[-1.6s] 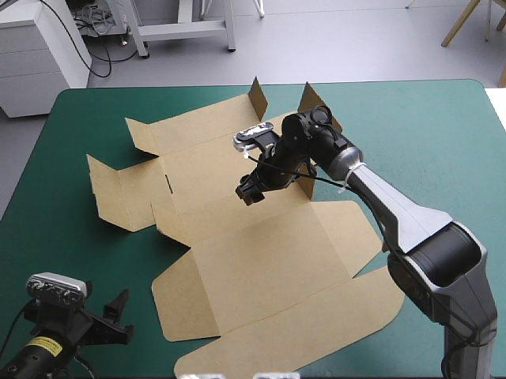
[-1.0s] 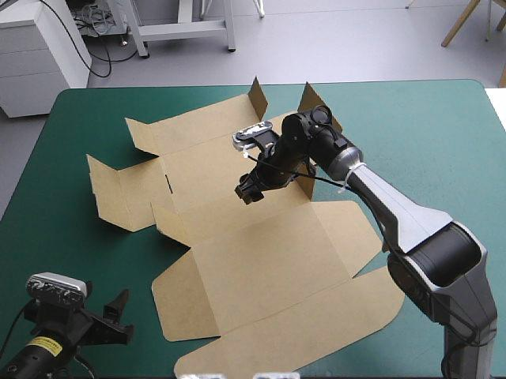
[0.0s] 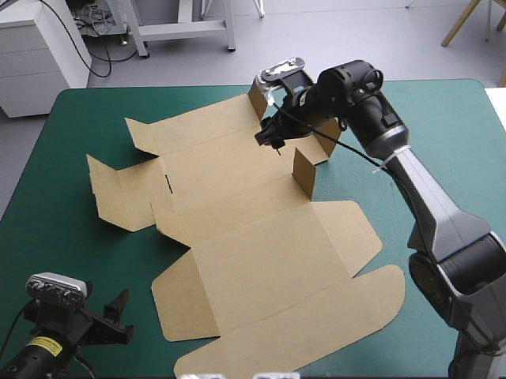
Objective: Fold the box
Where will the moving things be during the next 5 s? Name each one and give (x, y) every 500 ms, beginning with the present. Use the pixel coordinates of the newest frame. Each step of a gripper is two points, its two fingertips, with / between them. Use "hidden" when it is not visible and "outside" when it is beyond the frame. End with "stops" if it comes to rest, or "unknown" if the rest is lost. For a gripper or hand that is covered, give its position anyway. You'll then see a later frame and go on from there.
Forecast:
right gripper: (275, 148)/(282, 144) (284, 154)/(292, 151) (294, 161)/(303, 157) (295, 171)/(306, 166) (297, 177)/(307, 172) (296, 175)/(300, 172) (281, 170)/(284, 166) (266, 164)/(268, 160) (258, 161)/(260, 156) (260, 160)/(262, 153) (262, 158)/(267, 150)

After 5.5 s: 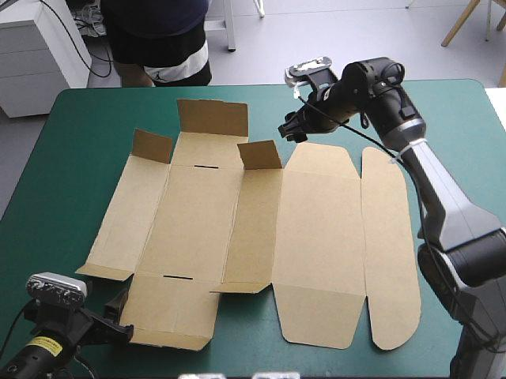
brown cardboard box: (254, 230) (254, 230) (254, 230) (254, 230) (254, 230) (254, 230) (254, 230) (254, 230) (259, 229) (275, 228) (279, 230)
left gripper: (89, 283)/(126, 291) (89, 283)/(126, 291) (89, 283)/(127, 291) (92, 281)/(128, 290) (132, 211)/(149, 224) (120, 195)/(132, 211) (87, 220)/(102, 221) (98, 232)/(121, 224) (122, 222)/(142, 215) (157, 215)/(164, 213) (165, 231)/(170, 230)
right gripper: (291, 140)/(303, 141) (351, 189)/(342, 158) (413, 269)/(398, 236) (419, 313)/(407, 280) (419, 312)/(406, 279) (419, 312)/(407, 278) (421, 313)/(408, 279) (421, 313)/(408, 279) (420, 313)/(408, 279) (420, 311)/(408, 277) (419, 310)/(407, 274)

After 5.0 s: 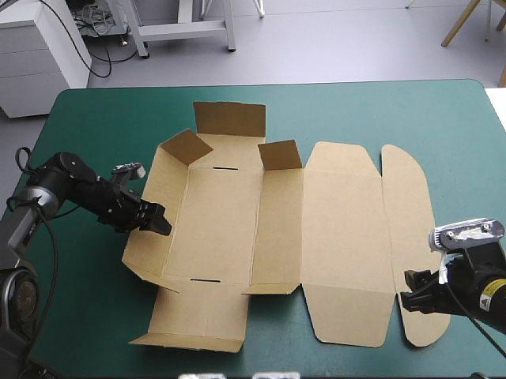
brown cardboard box: (279, 230) (287, 233) (294, 241) (281, 245) (273, 253) (269, 258) (269, 261) (269, 263) stops
left gripper: (165, 233)/(170, 232) (161, 232)/(165, 233) (173, 216)/(178, 218) (188, 186)/(192, 189) (211, 166)/(212, 170) (223, 158)/(223, 163) (221, 166)/(221, 170) (220, 173)/(220, 178) (219, 178)/(219, 183) stops
right gripper: (419, 310)/(407, 274) (419, 310)/(407, 274) (419, 310)/(407, 274) (415, 307)/(404, 273) (400, 295)/(390, 264) (391, 266)/(384, 237) (391, 212)/(389, 184) (392, 158)/(395, 132) (388, 136)/(393, 113) (378, 155)/(382, 138) (376, 175)/(379, 159)

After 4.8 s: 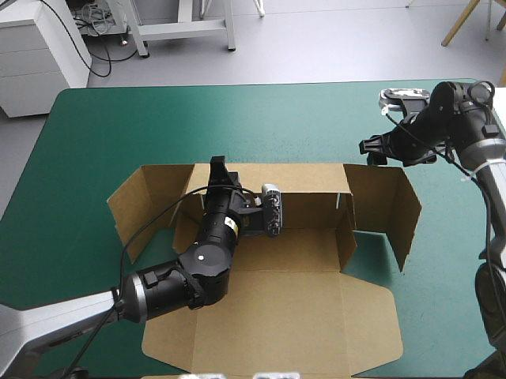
right gripper: (373, 164)/(376, 150) (376, 188)/(378, 170) (369, 218)/(365, 202) (361, 247)/(352, 232) (363, 258)/(351, 240) (366, 257)/(354, 237) (377, 212)/(372, 193) (388, 168)/(390, 150) (377, 178)/(380, 160) (371, 216)/(366, 195) (358, 252)/(347, 231)

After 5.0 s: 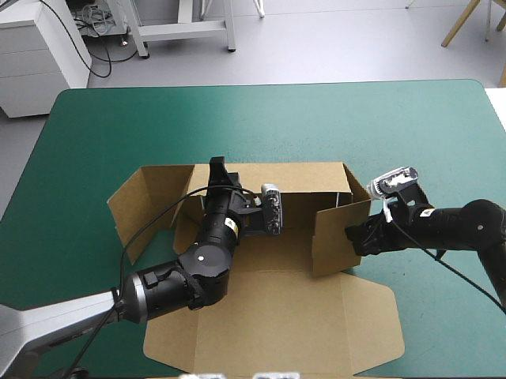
brown cardboard box: (261, 267) (261, 267) (260, 267) (258, 266) (253, 266) (250, 265) (250, 264) (250, 264) (253, 263) (264, 260) (276, 258)
left gripper: (221, 179)/(221, 184) (221, 179)/(221, 184) (220, 179)/(220, 184) (218, 179)/(218, 183) (225, 172)/(223, 194) (243, 174)/(238, 212) (192, 161)/(194, 191) (110, 141)/(124, 154) (56, 136)/(77, 137) (69, 166)/(82, 168) (81, 196)/(88, 198)
right gripper: (358, 252)/(347, 231) (355, 256)/(338, 233) (339, 251)/(327, 229) (333, 238)/(328, 220) (333, 230)/(330, 213) (333, 227)/(330, 210) (332, 224)/(330, 209) (332, 222)/(331, 209) (334, 217)/(335, 205) (342, 202)/(344, 193) (350, 187)/(353, 181)

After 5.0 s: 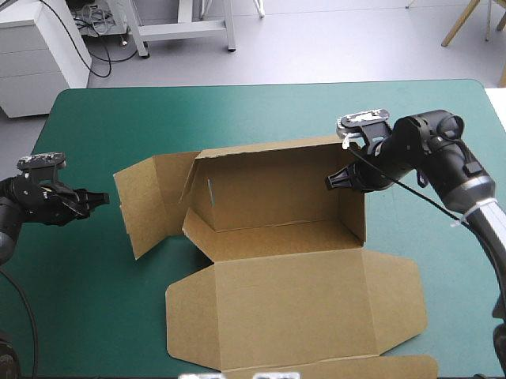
brown cardboard box: (277, 257) (288, 256) (294, 252) (294, 249) (293, 249) (293, 249) (293, 249) (294, 248) (301, 214) (292, 204) (274, 203)
left gripper: (82, 199)/(89, 201) (84, 198)/(91, 201) (85, 198)/(92, 201) (85, 197)/(92, 199) (85, 196)/(92, 199) (85, 197)/(92, 199) (85, 197)/(92, 200) (86, 199)/(92, 201) (85, 197)/(91, 199) (117, 185)/(121, 187) (142, 159)/(145, 162)
right gripper: (350, 186)/(353, 180) (347, 184)/(352, 179) (336, 172)/(343, 169) (336, 147)/(344, 145) (334, 141)/(343, 140) (335, 155)/(345, 153) (335, 171)/(345, 167) (338, 165)/(345, 163) (361, 137)/(367, 134) (364, 121)/(370, 118) (353, 116)/(358, 112)

